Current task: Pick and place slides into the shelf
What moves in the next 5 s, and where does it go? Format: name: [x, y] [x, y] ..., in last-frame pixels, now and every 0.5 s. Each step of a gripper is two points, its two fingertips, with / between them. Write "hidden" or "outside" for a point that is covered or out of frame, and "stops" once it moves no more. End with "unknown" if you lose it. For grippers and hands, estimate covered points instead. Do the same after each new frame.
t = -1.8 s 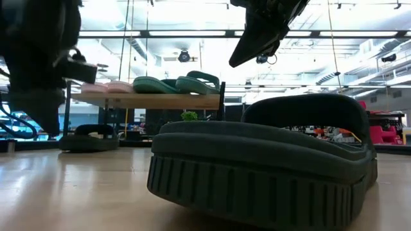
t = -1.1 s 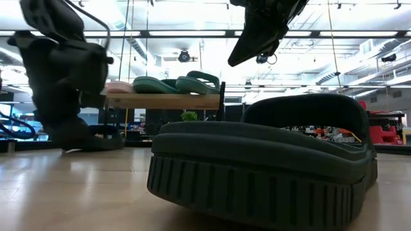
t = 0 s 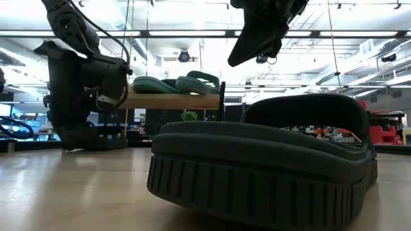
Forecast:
black slide sandal: [267, 164] [267, 164] [267, 164] [267, 164] [267, 164] [267, 164] [273, 154] [313, 141] [328, 129] [244, 95] [161, 61]
robot's left gripper: [71, 149]/[71, 149] [94, 105]/[94, 105] [131, 3]/[131, 2] [132, 15]/[132, 14] [135, 15]/[135, 14] [135, 15]/[135, 14] [135, 15]/[135, 14] [135, 15]/[134, 14] [138, 15]/[138, 14] [132, 0]/outside outside
robot's right gripper: [230, 62]/[230, 64] [247, 64]/[246, 69] [239, 41]/[239, 50] outside [310, 15]/[295, 33] [278, 51]/[268, 71] [273, 114]/[269, 112] [310, 120]/[307, 112] [330, 132]/[328, 126] [200, 53]/[201, 53] [148, 63]/[148, 63]

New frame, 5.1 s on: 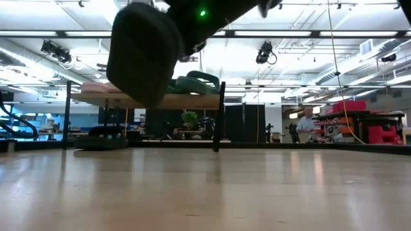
black slide sandal: [144, 54] [138, 77] [132, 100] [126, 123] [125, 129] [125, 135] [125, 140] [125, 140] [126, 140] [127, 140] [139, 139]
robot's right gripper: [141, 62]/[142, 62] [128, 97]/[129, 97] [130, 118]/[130, 118] [120, 117]/[124, 113] [121, 114]/[126, 109] [134, 80]/[140, 79] [95, 105]/[95, 105] [113, 130]/[113, 130] [103, 128]/[103, 128] [107, 154]/[107, 154] [113, 134]/[113, 134]

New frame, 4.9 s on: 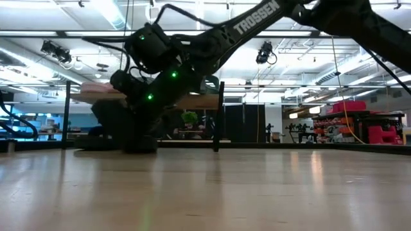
robot's left gripper: outside outside outside [113, 0]/[114, 0] [114, 0]/[114, 0] [114, 0]/[114, 0] [113, 0]/[113, 0] [113, 0]/[113, 0] outside [166, 36]/[166, 36] [188, 6]/[188, 6]
robot's right gripper: [114, 140]/[114, 140] [101, 124]/[101, 124] [130, 134]/[130, 134] [129, 132]/[129, 132] [123, 133]/[123, 133] [147, 135]/[147, 135] [139, 140]/[139, 140] [120, 125]/[120, 125] [176, 61]/[176, 61] [260, 48]/[260, 48] [280, 45]/[280, 45]

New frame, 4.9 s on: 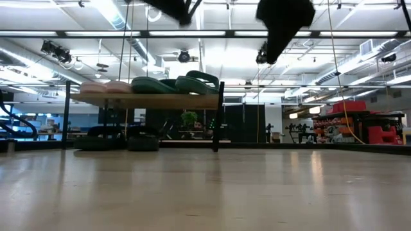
black slide sandal: [101, 139] [101, 139] [101, 139] [101, 139] [101, 139] [101, 139] [101, 139] [99, 139] [94, 139] stops
black slide sandal: [143, 139] [143, 139] [143, 139] [143, 139] [143, 139] [143, 139] [143, 139] [138, 138] [132, 138] stops
robot's left gripper: [185, 33]/[185, 33] outside [144, 94]/[144, 94] [173, 122]/[174, 122] [179, 132]/[179, 132] [173, 150]/[173, 150] [156, 153]/[156, 153] [133, 152]/[133, 152] [116, 151]/[117, 151] [128, 150]/[129, 150] [167, 117]/[167, 117]
robot's right gripper: [271, 59]/[271, 59] [301, 63]/[301, 63] [286, 30]/[286, 30] [279, 24]/[280, 24] stops

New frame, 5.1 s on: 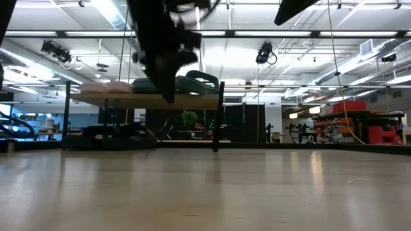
green slide sandal: [196, 83] [196, 83] [196, 83] [196, 82] [195, 81] [194, 74] [194, 73] [193, 81] [193, 81] [196, 81] [200, 80]
robot's left gripper: [170, 104]/[170, 104] [179, 15]/[179, 15] [197, 41]/[197, 40] [207, 79]/[207, 79] [200, 89]/[200, 89] [200, 101]/[200, 101] [204, 101]/[204, 101] [198, 77]/[198, 77] [188, 74]/[189, 74] [190, 85]/[190, 85] [191, 78]/[191, 78]

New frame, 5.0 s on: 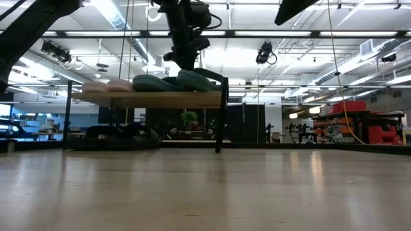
green slide sandal: [200, 80] [197, 81] [186, 81] [185, 81] [185, 81] [185, 81] [184, 85] [182, 86] stops
wooden shelf with black legs: [147, 105] [146, 105] [136, 106] [133, 106] [133, 106] [133, 106] [133, 107] [131, 107] stops
robot's left gripper: [191, 78]/[191, 78] [185, 89]/[185, 89] [172, 90]/[172, 90] [171, 83]/[172, 83] [170, 66]/[170, 66] [177, 70]/[177, 70] [178, 88]/[178, 88] [192, 98]/[192, 98] [173, 95]/[173, 95] [168, 86]/[169, 86] [165, 55]/[168, 54]
robot's right gripper: [277, 23]/[278, 23] [277, 23]/[278, 23] [282, 34]/[282, 34] stops

